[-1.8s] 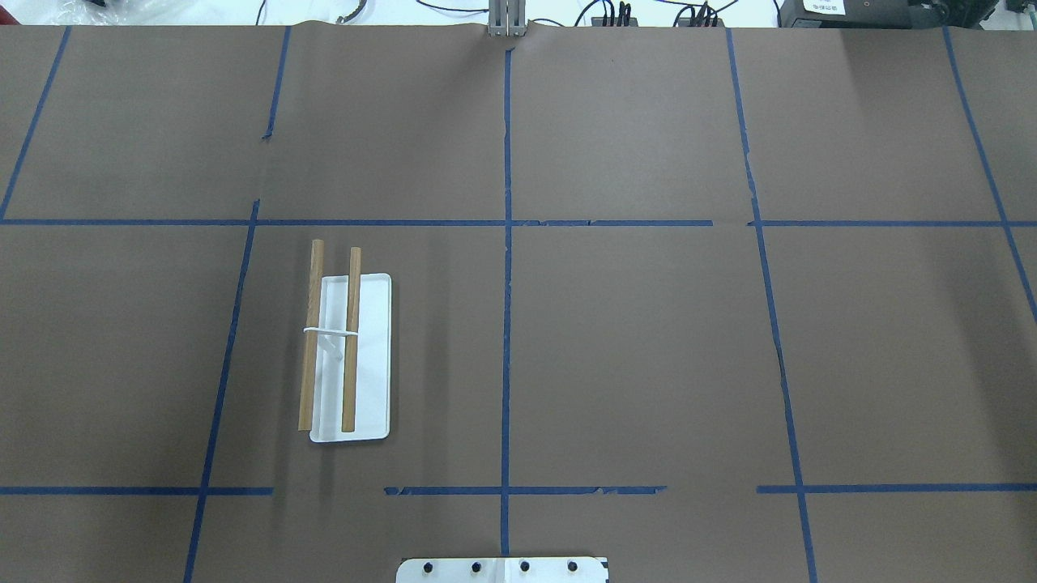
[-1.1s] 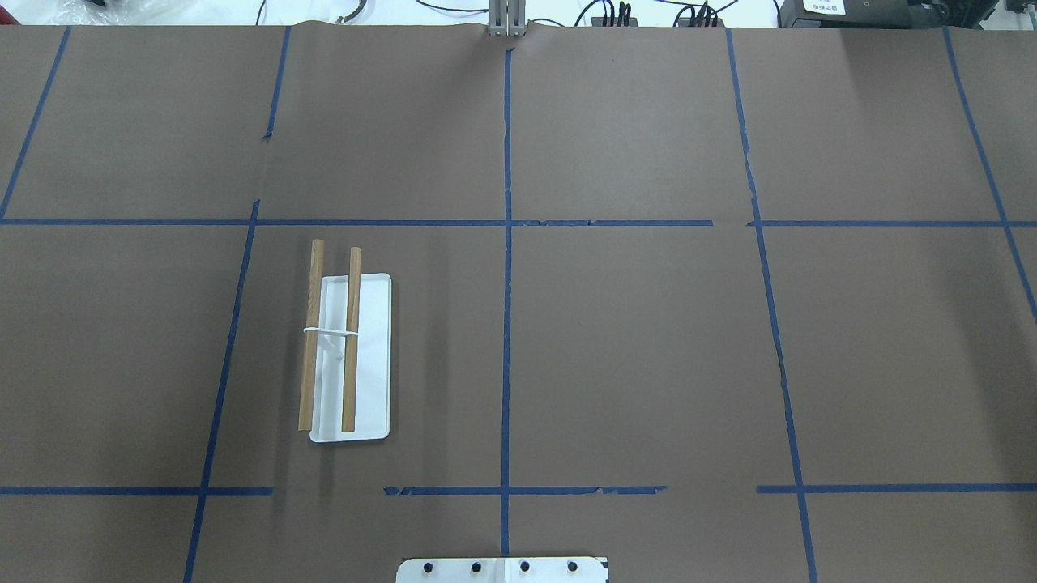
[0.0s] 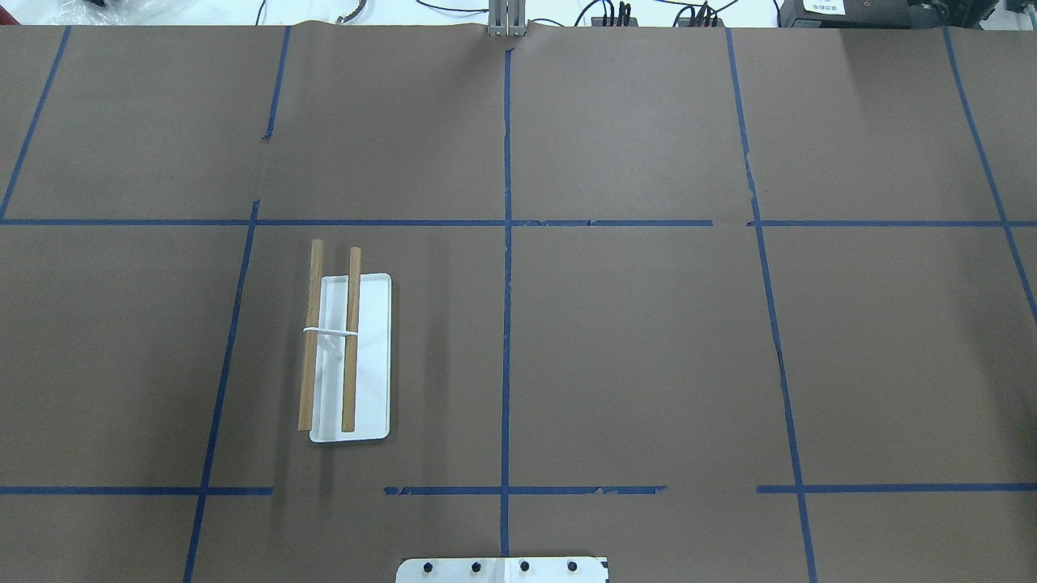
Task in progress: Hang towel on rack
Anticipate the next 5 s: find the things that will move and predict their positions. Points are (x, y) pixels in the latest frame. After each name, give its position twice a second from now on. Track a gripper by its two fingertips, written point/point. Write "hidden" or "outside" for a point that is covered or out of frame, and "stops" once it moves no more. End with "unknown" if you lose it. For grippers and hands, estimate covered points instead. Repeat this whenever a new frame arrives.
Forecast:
purple towel: hidden hidden hidden hidden hidden hidden hidden (992, 266) (923, 177) (731, 184) (639, 221)
robot's left gripper: outside outside outside outside outside outside outside outside outside (137, 83)/(193, 81) (360, 148)/(402, 123)
robot's right gripper: outside outside outside outside outside outside outside outside (1005, 97)/(1005, 96) (786, 111)/(786, 111) (663, 153)/(663, 153)

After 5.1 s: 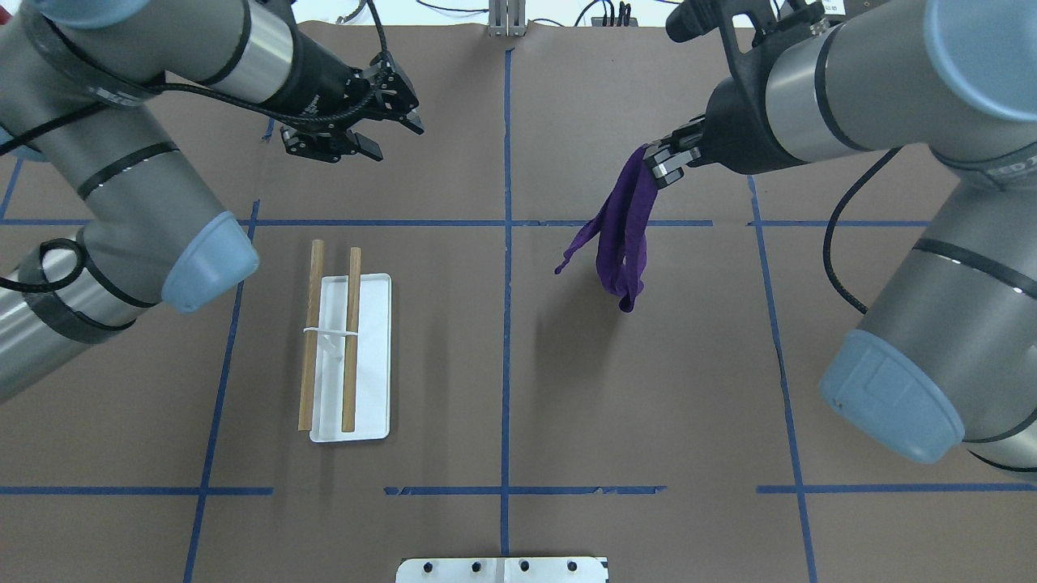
purple towel: (622, 228) (568, 251) (535, 264) (541, 267) (535, 270) (507, 276) (478, 281) (426, 279) (355, 282) (333, 282) (330, 281)
robot's left gripper: (383, 155)/(422, 131) (457, 204)/(494, 176) (490, 231)/(531, 198) (506, 245)/(548, 210) (526, 238)/(538, 229) (533, 237)/(534, 236) (511, 240)/(512, 239) (427, 245)/(429, 245) (315, 256)/(316, 256) (271, 266)/(272, 266) (265, 270)/(266, 270)
robot's right gripper: (647, 157)/(648, 157) (575, 178)/(575, 178) (556, 183)/(556, 183) (556, 179)/(556, 179) (555, 178)/(555, 178) (553, 179)/(554, 179) (564, 211)/(597, 190) (648, 226)/(715, 194) (731, 232)/(791, 195) (753, 233)/(812, 196) (756, 232)/(815, 195)

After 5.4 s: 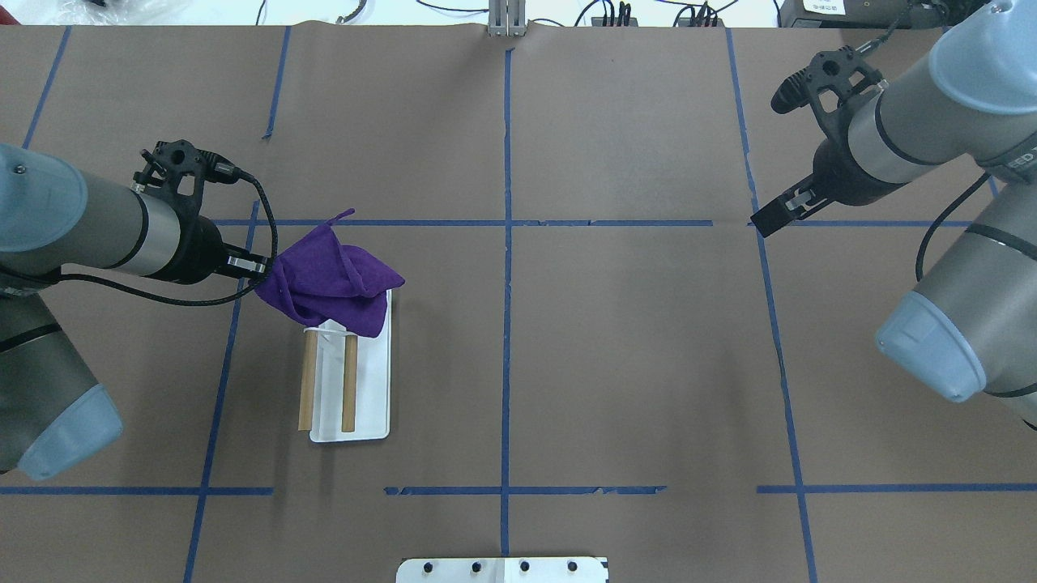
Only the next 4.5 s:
robot's left gripper: (258, 270)/(269, 273) (215, 245)/(266, 268) (112, 184)/(167, 219) outside/(13, 211) outside outside outside stops
robot's right gripper: (764, 225)/(824, 190) (793, 210)/(854, 182) (871, 203)/(938, 180) (1005, 217)/outside outside outside outside outside stops

